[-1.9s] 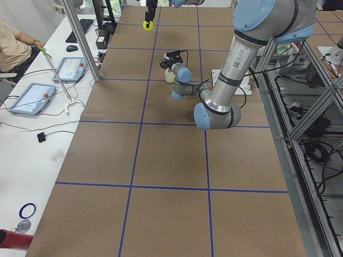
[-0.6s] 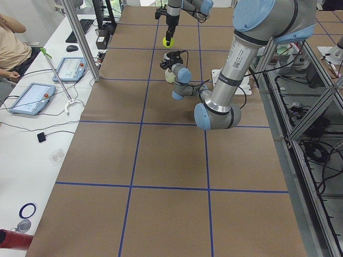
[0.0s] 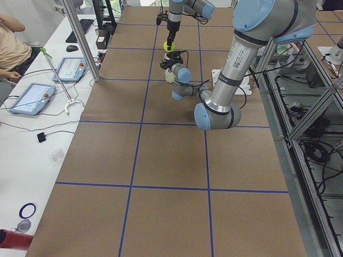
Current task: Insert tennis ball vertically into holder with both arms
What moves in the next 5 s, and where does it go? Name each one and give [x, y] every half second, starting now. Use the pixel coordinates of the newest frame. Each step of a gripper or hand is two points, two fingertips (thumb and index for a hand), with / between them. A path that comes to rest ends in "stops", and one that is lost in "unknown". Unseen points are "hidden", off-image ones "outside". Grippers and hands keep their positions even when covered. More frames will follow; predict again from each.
robot's left gripper: [162, 61]/[174, 58] [162, 61]/[174, 58] [162, 61]/[174, 58] [162, 61]/[174, 58] [162, 62]/[174, 58] [163, 61]/[174, 58] [163, 57]/[174, 54] [162, 54]/[174, 51] [153, 63]/[165, 59] [136, 85]/[148, 80] [125, 117]/[138, 110]
robot's right gripper: [169, 50]/[171, 45] [169, 53]/[171, 48] [169, 55]/[171, 50] [169, 55]/[171, 47] [169, 54]/[171, 47] [167, 48]/[169, 42] [160, 38]/[161, 32] [152, 27]/[152, 20] [145, 22]/[145, 16] [145, 16]/[143, 11] [152, 12]/[151, 8]

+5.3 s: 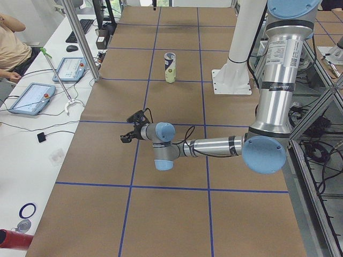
reacher stick with green handle: [61, 84] [61, 84] [61, 84] [61, 84] [61, 84] [61, 84] [61, 84] [61, 84] [61, 84] [58, 81] [52, 77]
hand on the left: [18, 74]/[21, 78] [18, 74]/[21, 78] outside outside outside outside [9, 25]/[8, 22] [25, 37]/[26, 38] [41, 50]/[43, 53] [41, 51]/[44, 54] [34, 46]/[37, 50]
hand on the right: outside [1, 16]/[0, 13] [29, 34]/[30, 32] [45, 44]/[48, 42] [46, 42]/[49, 40] [48, 41]/[51, 38] [49, 40]/[52, 37] outside outside outside outside
robot's left gripper: [122, 136]/[134, 127] [119, 157]/[132, 146] [122, 173]/[133, 161] [131, 184]/[141, 169] [138, 193]/[148, 177] [151, 186]/[157, 169] [156, 188]/[161, 169] [151, 187]/[157, 168] [148, 186]/[154, 167] stops
robot's right gripper: [154, 11]/[153, 7] [155, 11]/[154, 7] [155, 11]/[154, 7] [155, 11]/[154, 7] [156, 12]/[155, 7] [157, 12]/[156, 7] [156, 11]/[156, 6] [160, 8]/[160, 3] stops

